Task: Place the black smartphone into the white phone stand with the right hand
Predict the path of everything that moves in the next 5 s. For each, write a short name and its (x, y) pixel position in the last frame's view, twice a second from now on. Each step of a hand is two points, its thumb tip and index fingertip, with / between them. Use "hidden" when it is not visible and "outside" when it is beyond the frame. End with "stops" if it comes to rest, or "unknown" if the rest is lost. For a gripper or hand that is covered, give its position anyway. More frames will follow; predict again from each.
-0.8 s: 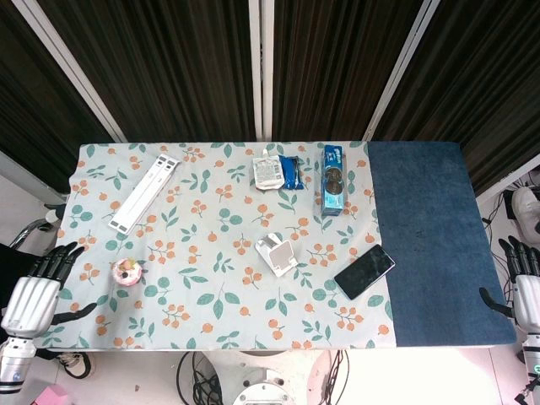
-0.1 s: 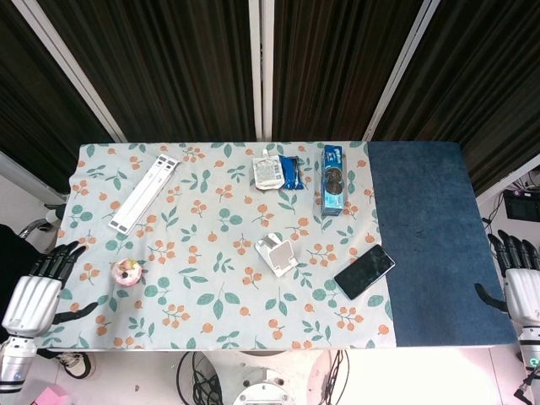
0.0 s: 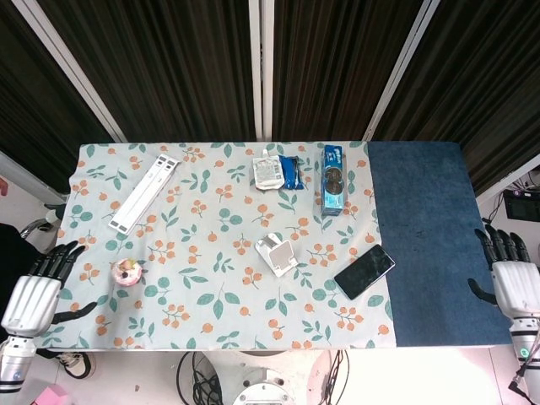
black smartphone: (364, 272) (364, 272) (364, 272) (364, 272) (364, 272) (362, 274) (361, 274) (358, 259) (349, 240) (329, 234) (304, 239)
left robot hand: (96, 303)/(85, 246) (94, 305)/(82, 248) (91, 305)/(79, 248) (92, 305)/(81, 248) (93, 305)/(82, 247) (92, 305)/(80, 249) (91, 305)/(79, 249) (91, 305)/(79, 249) (93, 304)/(81, 248) (94, 302)/(81, 247) (88, 300)/(73, 245)
right robot hand: (469, 278)/(475, 229) (414, 278)/(390, 231) (381, 283)/(351, 242) (380, 280)/(354, 245) (379, 278)/(356, 248) (377, 279)/(356, 252) (377, 280)/(357, 253) (375, 264)/(356, 238) (366, 239)/(341, 223) (344, 226)/(306, 227) (316, 228)/(273, 232)
human hand: (1, 193)/(5, 195) (12, 269)/(28, 267) outside outside outside outside (0, 206)/(3, 209) (5, 233)/(12, 235) (11, 249)/(22, 248) (8, 243)/(19, 242) (5, 251)/(16, 249)

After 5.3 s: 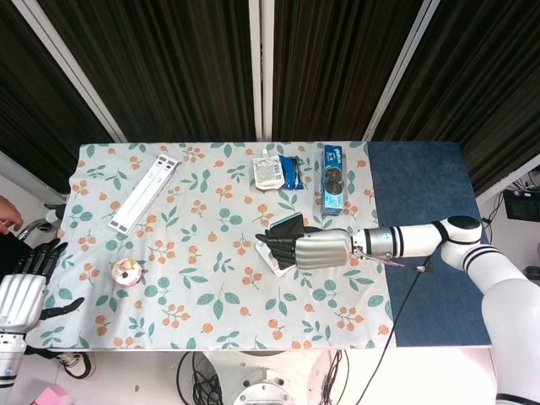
black smartphone: (288, 240) (279, 242) (274, 240) (278, 243) (281, 247) stops
left robot hand: (84, 298)/(67, 243) (82, 294)/(65, 239) (80, 292)/(62, 238) (80, 292)/(63, 238) (78, 292)/(62, 238) (76, 292)/(60, 238) (74, 292)/(58, 238) (73, 293)/(57, 238) (73, 293)/(58, 238) (70, 293)/(58, 238) (66, 296)/(53, 241)
right robot hand: (300, 229)/(256, 235) (292, 229)/(246, 238) (287, 227)/(241, 237) (291, 230)/(247, 238) (293, 234)/(250, 242) (292, 236)/(249, 244) (291, 237)/(248, 244) (291, 237)/(249, 244) (293, 235)/(251, 240) (297, 226)/(259, 224) (346, 224)/(331, 194)
human hand: (7, 233)/(16, 230) (0, 235)/(3, 237) outside outside outside outside outside outside (13, 234)/(18, 237) outside outside

